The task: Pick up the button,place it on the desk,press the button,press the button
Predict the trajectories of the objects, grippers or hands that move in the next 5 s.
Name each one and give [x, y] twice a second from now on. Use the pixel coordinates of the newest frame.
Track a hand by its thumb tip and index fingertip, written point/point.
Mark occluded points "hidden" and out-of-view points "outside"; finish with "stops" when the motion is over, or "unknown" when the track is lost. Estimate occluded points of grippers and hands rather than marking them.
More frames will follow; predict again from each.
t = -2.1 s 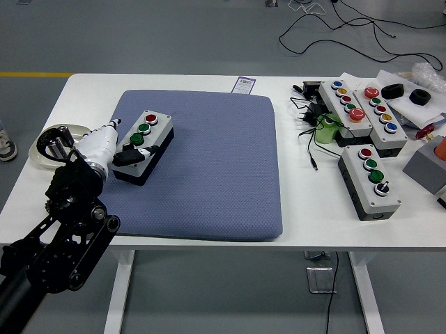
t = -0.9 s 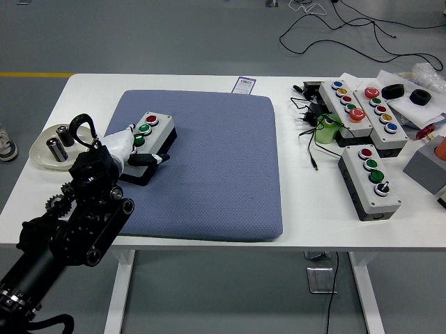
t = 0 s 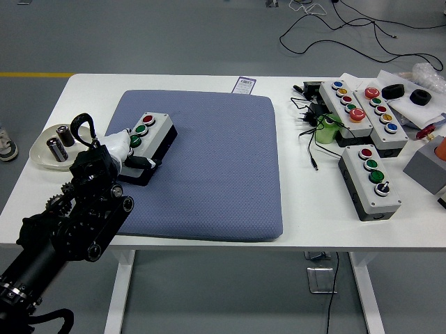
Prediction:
grey control box with red and green buttons: [145, 148] [143, 146] [162, 151] [171, 162] [176, 173] [175, 179] stops
white and black robot hand: [160, 163]/[132, 130] [153, 157]/[125, 131] [163, 162]/[148, 131] [166, 177]/[163, 139] [170, 190]/[174, 148] [172, 197]/[177, 155] [176, 194]/[183, 145] [188, 170]/[187, 135] [200, 143]/[188, 134] [196, 164]/[184, 161] [198, 168]/[186, 163]

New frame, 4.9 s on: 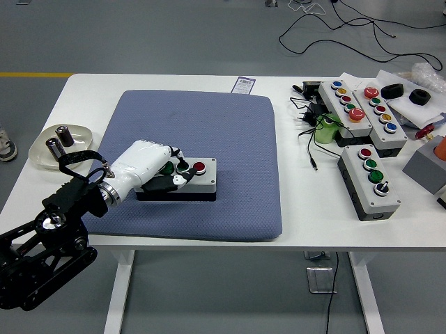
white and black robot hand: [194, 170]/[183, 165] [210, 159]/[199, 154] [208, 172]/[199, 164] [192, 124]/[184, 120] [70, 45]/[74, 42] [86, 72]/[86, 65] [86, 71]/[87, 65] [84, 75]/[85, 70] [79, 76]/[82, 73] [73, 73]/[76, 70] [68, 66]/[72, 62]

